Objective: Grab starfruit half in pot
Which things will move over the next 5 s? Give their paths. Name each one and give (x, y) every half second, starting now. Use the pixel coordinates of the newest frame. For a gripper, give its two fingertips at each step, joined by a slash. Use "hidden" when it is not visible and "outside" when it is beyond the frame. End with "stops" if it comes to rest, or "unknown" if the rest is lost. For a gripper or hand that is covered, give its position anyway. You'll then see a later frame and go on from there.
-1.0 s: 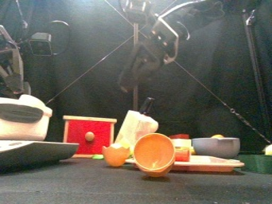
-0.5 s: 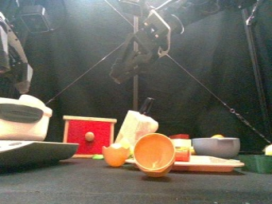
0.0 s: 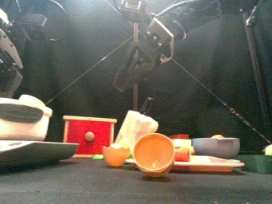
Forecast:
white pot with gray handles: (23, 120) (23, 120) (22, 118) (19, 111) (19, 113) (20, 119) (21, 120) (22, 121) (22, 118) (20, 117) (18, 119)
rounded white toy food: (32, 104) (32, 104) (28, 101) hidden hidden (26, 103) (31, 109) hidden hidden (31, 109) (25, 108)
left gripper: (0, 89)/(4, 100) (0, 96)/(1, 100) (0, 103)/(0, 107) (0, 106)/(1, 110) (0, 106)/(0, 110) (6, 103)/(10, 106) (5, 98)/(9, 100) (1, 106)/(7, 109) (0, 114)/(13, 116) (0, 116)/(12, 118) (6, 116)/(19, 117)
right gripper: (116, 88)/(122, 92) (116, 92)/(122, 95) (116, 96)/(122, 99) (116, 98)/(121, 100) (116, 98)/(121, 101) (116, 99)/(122, 102) (116, 99)/(122, 102) (116, 99)/(122, 102) (117, 100)/(123, 103) (118, 102)/(123, 104) (119, 104)/(125, 106)

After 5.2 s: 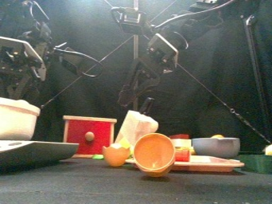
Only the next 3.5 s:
white pot with gray handles: (17, 120) (20, 120) (20, 120) (20, 120) (20, 120) (20, 120) (21, 120) (23, 119)
rounded white toy food: (20, 108) (31, 108) (29, 109) (28, 109) (28, 109) (28, 110) (31, 110) (31, 109)
left gripper: (10, 115)/(24, 117) (23, 106)/(35, 109) (24, 103)/(34, 106) (10, 99)/(17, 103) (0, 102)/(3, 104) (0, 111)/(0, 112) (0, 118)/(5, 119) (0, 113)/(9, 114)
right gripper: (119, 104)/(125, 107) (122, 107)/(128, 109) (122, 107)/(128, 109) (122, 107)/(128, 110) (124, 109)/(130, 112) (126, 112)/(132, 114) stops

